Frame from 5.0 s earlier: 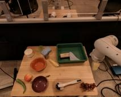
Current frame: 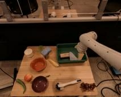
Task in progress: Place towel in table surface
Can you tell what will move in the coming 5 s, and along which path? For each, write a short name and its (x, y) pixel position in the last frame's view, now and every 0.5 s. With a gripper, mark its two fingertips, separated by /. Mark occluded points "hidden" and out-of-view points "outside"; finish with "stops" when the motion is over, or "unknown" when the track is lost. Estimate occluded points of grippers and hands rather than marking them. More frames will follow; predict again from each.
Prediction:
robot's right gripper: (79, 60)/(75, 49) (78, 59)/(74, 49) (77, 60)/(73, 50) (77, 61)/(73, 51) (77, 59)/(75, 48) (76, 58)/(76, 48) (74, 58)/(76, 49) (73, 59)/(76, 51) (72, 60)/(75, 52) (72, 61)/(75, 53) (72, 60)/(74, 54)

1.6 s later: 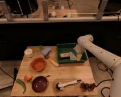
robot's right gripper: (77, 60)/(73, 50) (77, 59)/(75, 48) (76, 58)/(76, 48) (74, 59)/(76, 50) (73, 60)/(76, 51) (72, 61)/(75, 52) (72, 62)/(75, 53) (73, 60)/(74, 54) (74, 57)/(74, 56) (74, 55)/(75, 53) (74, 58)/(76, 52)

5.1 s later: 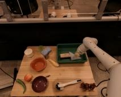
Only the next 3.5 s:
grey towel: (74, 57) (74, 57) (74, 57) (74, 55) (74, 54) (74, 53) (74, 51) (74, 50)
robot's right gripper: (74, 59)/(76, 52) (74, 60)/(76, 52) (73, 61)/(76, 53) (74, 60)/(75, 55) (74, 58)/(75, 57) (75, 56)/(75, 56) (75, 54)/(75, 54) (75, 52)/(75, 52)

